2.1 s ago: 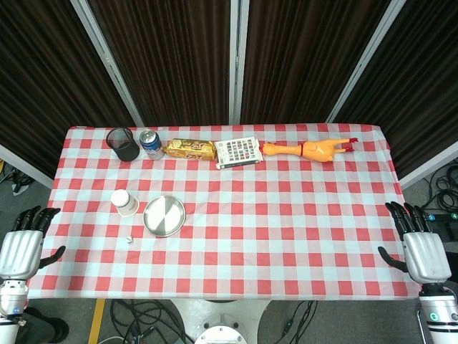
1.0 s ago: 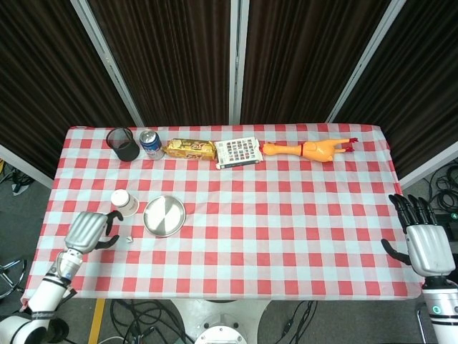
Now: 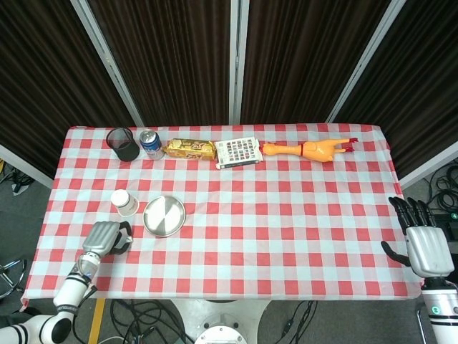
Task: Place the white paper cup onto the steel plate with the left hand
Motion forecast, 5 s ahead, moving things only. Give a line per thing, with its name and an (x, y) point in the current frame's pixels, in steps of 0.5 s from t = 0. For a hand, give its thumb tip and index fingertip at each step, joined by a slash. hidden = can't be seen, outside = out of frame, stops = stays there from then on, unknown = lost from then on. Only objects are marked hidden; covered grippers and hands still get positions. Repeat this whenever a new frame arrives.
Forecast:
white paper cup: (125, 203) (125, 203) (125, 203) (125, 203) (125, 203) (125, 203) (125, 203) (130, 201) (163, 209) (167, 212) (165, 213)
small white die: (130, 239) (130, 238) (147, 221) (167, 220) (175, 221) (175, 221) (175, 221) (175, 221) (175, 221) hidden hidden
left robot hand: (129, 242)/(130, 235) (130, 241)/(131, 234) (146, 226)/(148, 218) (156, 222)/(159, 206) (130, 216)/(127, 188) (120, 211)/(114, 182) (130, 209)/(125, 184) (135, 201)/(131, 183) (170, 214)/(170, 193) (174, 218)/(175, 198) (173, 218)/(173, 199)
right robot hand: (382, 242)/(389, 198) (383, 244)/(390, 200) (381, 243)/(388, 199) (384, 243)/(390, 199) (387, 241)/(395, 196) (389, 242)/(398, 197) (389, 245)/(397, 200) stops

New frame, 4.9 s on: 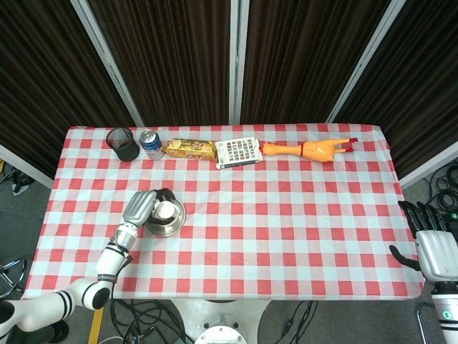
white paper cup: (167, 213) (160, 214) (154, 209) (161, 213) (158, 212) (160, 212) (162, 213) (159, 212) (153, 207) (158, 210) (143, 196)
left robot hand: (174, 219)/(175, 199) (168, 216)/(167, 197) (161, 211)/(160, 193) (168, 217)/(168, 199) (166, 215)/(166, 196) (169, 216)/(168, 197) (170, 219)/(170, 200) (166, 217)/(166, 198) (160, 211)/(159, 192) (164, 213)/(162, 193) (149, 198)/(146, 178)

